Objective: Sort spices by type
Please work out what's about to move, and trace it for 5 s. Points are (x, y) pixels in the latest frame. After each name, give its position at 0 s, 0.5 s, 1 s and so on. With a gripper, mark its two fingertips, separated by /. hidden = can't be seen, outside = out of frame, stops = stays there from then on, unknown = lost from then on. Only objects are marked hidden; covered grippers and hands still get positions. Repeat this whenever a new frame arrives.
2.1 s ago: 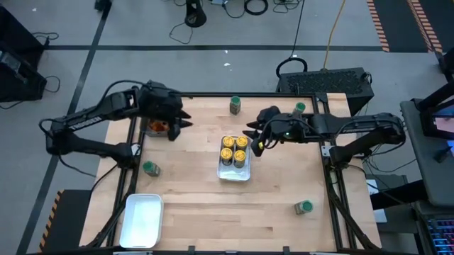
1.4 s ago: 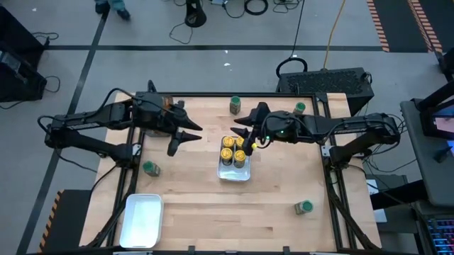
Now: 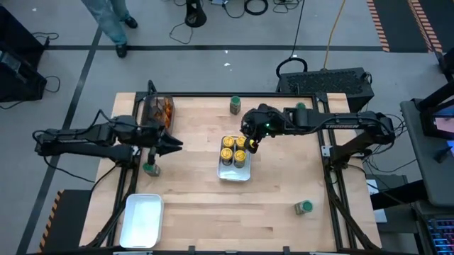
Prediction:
robot's left gripper: (184, 144)/(182, 149) (191, 162)/(190, 166) (156, 164)/(157, 169) (151, 159)/(150, 170) (149, 160)/(148, 172) (150, 159)/(149, 171) (150, 160)/(149, 172) (150, 161)/(149, 173) (150, 162)/(149, 172) (151, 160)/(150, 171) (141, 176)/(139, 187)
robot's right gripper: (240, 130)/(241, 129) (238, 137)/(238, 137) (236, 138)/(236, 138) (235, 137)/(235, 137) (235, 137)/(235, 137) (235, 137)/(235, 137) (235, 137)/(235, 137) (235, 137)/(235, 137) (237, 138)/(237, 138) (237, 142)/(237, 142) (232, 142)/(232, 142)

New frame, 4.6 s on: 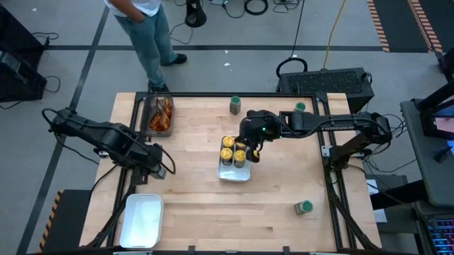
green-lidded spice jar: (157, 171) hidden hidden hidden hidden hidden hidden hidden hidden hidden (151, 204)
robot's left gripper: (151, 161)/(150, 172) (138, 180)/(136, 191) (142, 193)/(139, 205) (146, 198)/(144, 209) (148, 199)/(146, 210) (149, 199)/(148, 210) (149, 198)/(149, 211) (148, 199)/(147, 212) (145, 194)/(144, 207) (142, 191)/(141, 204) (154, 175)/(155, 187)

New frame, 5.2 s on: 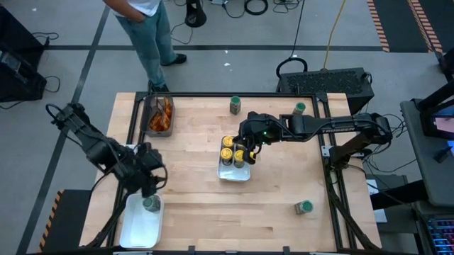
green-lidded spice jar: (298, 111) (298, 111) (298, 111) (298, 111) (298, 111) (298, 111) (298, 111) (298, 111) (297, 111) (284, 104) (258, 108)
robot's left gripper: (165, 166)/(167, 179) (189, 134)/(194, 145) (213, 109)/(218, 119) (227, 91)/(227, 99) (226, 94)/(225, 102) (227, 97)/(226, 105) (228, 98)/(226, 106) (228, 98)/(226, 106) (228, 98)/(226, 106) (226, 95)/(224, 104) (203, 96)/(204, 104)
robot's right gripper: (233, 141)/(233, 141) (244, 126)/(244, 126) (258, 106)/(258, 106) (284, 102)/(289, 99) (291, 101)/(305, 97) (293, 107)/(306, 103) (290, 111)/(303, 108) (293, 112)/(302, 111) (292, 112)/(301, 110) (281, 102)/(290, 98) (258, 105)/(265, 99)

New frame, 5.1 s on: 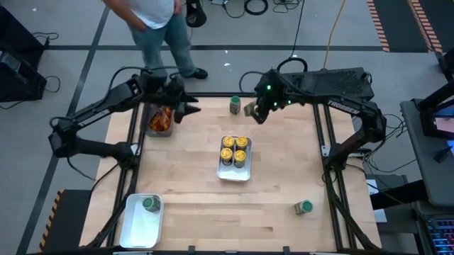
green-lidded spice jar: (253, 109) (228, 132) (203, 166) hidden hidden hidden hidden hidden (209, 179) stops
robot's left gripper: (198, 101)/(201, 109) (192, 128)/(194, 137) (172, 149)/(171, 160) (162, 147)/(160, 159) (165, 147)/(163, 159) (167, 145)/(165, 158) (168, 145)/(166, 157) (168, 145)/(166, 157) (168, 145)/(166, 157) (167, 146)/(165, 158) (180, 147)/(179, 159)
robot's right gripper: (253, 110)/(260, 103) (231, 134)/(235, 124) (204, 167)/(209, 158) (198, 183)/(204, 175) (204, 186)/(211, 177) (207, 186)/(212, 176) (205, 189)/(210, 178) (204, 186)/(210, 174) (200, 179)/(206, 168) (196, 169)/(203, 157) (221, 139)/(230, 126)

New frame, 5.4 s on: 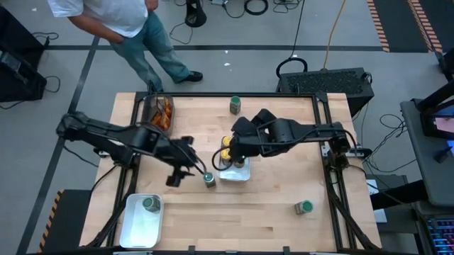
green-lidded spice jar: (209, 179) (209, 179) (209, 179) (209, 179) (209, 179) (205, 178) (201, 176) (170, 183) (143, 190) (131, 194) (136, 196)
robot's left gripper: (198, 162)/(194, 175) (210, 174)/(205, 185) (213, 174)/(208, 186) (212, 175)/(207, 186) (211, 174)/(207, 186) (211, 175)/(207, 185) (204, 170)/(200, 180) (171, 171)/(168, 181) (143, 178)/(140, 188) (131, 184)/(129, 195) (134, 188)/(135, 198)

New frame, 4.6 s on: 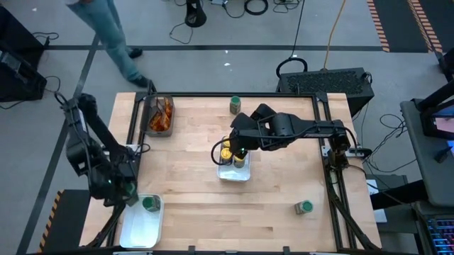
green-lidded spice jar: (130, 194) (138, 197) (141, 200) stops
robot's left gripper: (131, 184)/(129, 195) (135, 188)/(137, 198) (137, 191)/(141, 201) (142, 194)/(146, 205) (141, 194)/(145, 207) (142, 192)/(144, 206) (155, 179)/(157, 193) (172, 166)/(174, 180) (190, 148)/(193, 160) (199, 128)/(205, 136) (205, 107)/(211, 114)
robot's right gripper: (237, 133)/(247, 120) (238, 130)/(247, 117) (238, 129)/(247, 116) (237, 130)/(247, 117) (237, 130)/(247, 117) (237, 129)/(247, 116) (238, 128)/(247, 115) (240, 127)/(248, 114) (244, 122)/(248, 107) (251, 109)/(252, 95) (251, 102)/(254, 89)

